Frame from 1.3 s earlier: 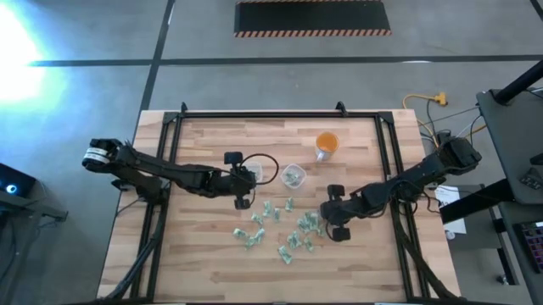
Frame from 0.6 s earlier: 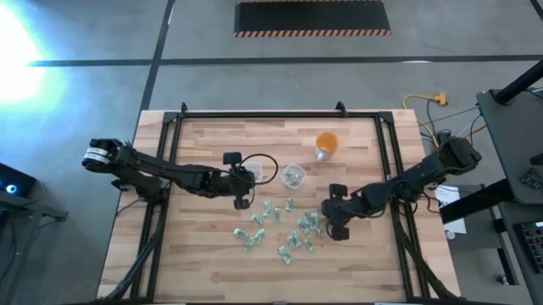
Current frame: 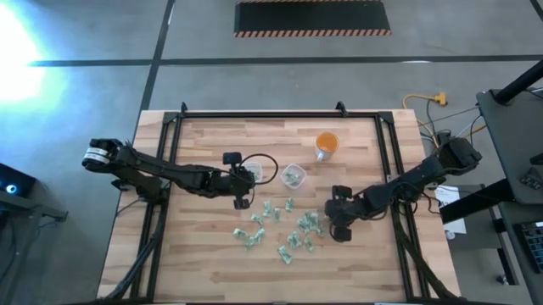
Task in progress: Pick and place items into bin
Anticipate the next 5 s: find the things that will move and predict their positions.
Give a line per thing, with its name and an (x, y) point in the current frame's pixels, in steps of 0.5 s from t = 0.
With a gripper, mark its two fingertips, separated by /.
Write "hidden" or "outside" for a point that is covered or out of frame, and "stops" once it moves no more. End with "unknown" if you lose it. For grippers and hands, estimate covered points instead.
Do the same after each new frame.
green wrapped candy: hidden hidden hidden (308, 192) (297, 176) (292, 172) stops
robot's left gripper: (252, 173)/(253, 179) (253, 173)/(254, 179) (253, 173)/(254, 179) (253, 173)/(254, 179) (253, 173)/(254, 179) (252, 173)/(253, 179) (252, 174)/(253, 179) (254, 186)/(254, 192) (255, 213)/(254, 219) stops
robot's right gripper: (330, 219)/(330, 214) (330, 217)/(330, 216) (322, 214)/(322, 214) (308, 191)/(308, 190) (299, 175)/(299, 175) (293, 171)/(293, 171) (293, 172)/(293, 170) (292, 177)/(292, 170) (292, 193)/(291, 187) (297, 210)/(295, 205) (303, 224)/(301, 220)

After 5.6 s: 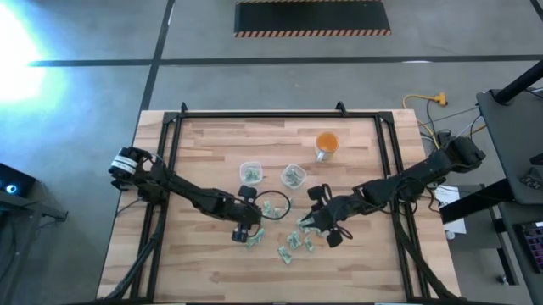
robot's left gripper: (257, 214)/(256, 220) (257, 214)/(256, 220) (257, 215)/(256, 221) (256, 218)/(256, 218) (255, 203)/(255, 204) (251, 173)/(251, 173) (250, 167)/(250, 169) (251, 167)/(252, 173) (253, 175)/(254, 181) stops
robot's right gripper: (304, 225)/(303, 221) (304, 225)/(303, 221) (305, 225)/(303, 221) (304, 224)/(303, 222) (304, 225)/(303, 222) (304, 225)/(303, 222) (304, 224)/(303, 222) (308, 224)/(307, 221) (315, 216)/(315, 214) (317, 217)/(317, 209) (318, 216)/(318, 209)

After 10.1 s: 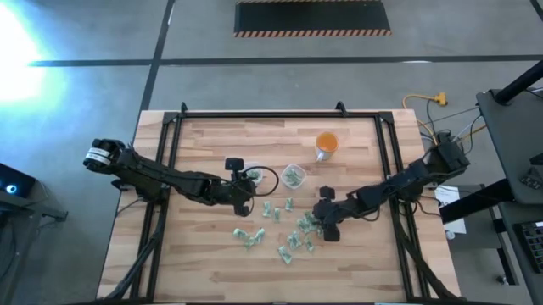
green wrapped candy: (314, 220) (312, 214) (309, 209) (305, 192) (298, 171) (296, 170) (294, 173) stops
robot's left gripper: (255, 178)/(256, 184) (254, 178)/(255, 184) (255, 178)/(255, 184) (255, 178)/(256, 184) (255, 178)/(256, 184) (255, 178)/(256, 184) (255, 178)/(256, 184) (255, 178)/(256, 184) (257, 180)/(258, 186) (257, 208)/(256, 214) (241, 228)/(238, 235)
robot's right gripper: (314, 222)/(313, 213) (314, 219)/(314, 215) (314, 215)/(314, 215) (304, 186)/(304, 186) (302, 169)/(302, 169) (299, 170)/(299, 170) (296, 173)/(297, 172) (293, 171)/(295, 164) (302, 206)/(300, 199) (313, 221)/(311, 215) (314, 225)/(312, 221)

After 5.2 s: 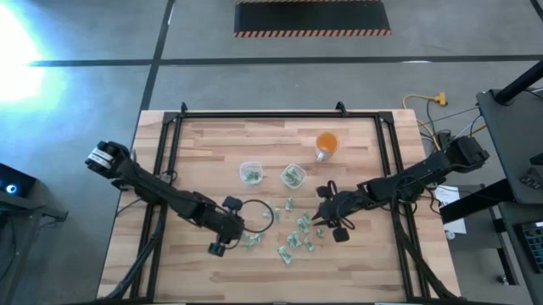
green wrapped candy: (240, 234) (241, 234) (242, 235) (242, 235) (244, 211) hidden hidden hidden hidden (251, 174) (251, 174)
robot's left gripper: (240, 231)/(238, 237) (240, 229)/(238, 235) (238, 227)/(236, 233) (237, 230)/(237, 231) (242, 211)/(242, 212) (243, 174)/(243, 175) (247, 165)/(247, 165) (251, 165)/(251, 165) (249, 163)/(250, 168) (252, 173)/(253, 178) (252, 179)/(253, 185)
robot's right gripper: (313, 224)/(312, 221) (313, 224)/(312, 221) (313, 224)/(312, 221) (313, 224)/(312, 221) (313, 224)/(312, 221) (313, 224)/(312, 221) (313, 224)/(312, 221) (313, 224)/(312, 220) (312, 223)/(311, 219) (309, 224)/(308, 221) (305, 216)/(304, 210)

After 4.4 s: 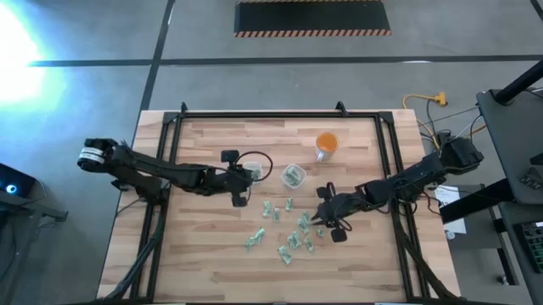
robot's left gripper: (252, 171)/(253, 176) (252, 179)/(253, 184) stops
robot's right gripper: (312, 224)/(311, 221) (305, 216)/(304, 211) stops

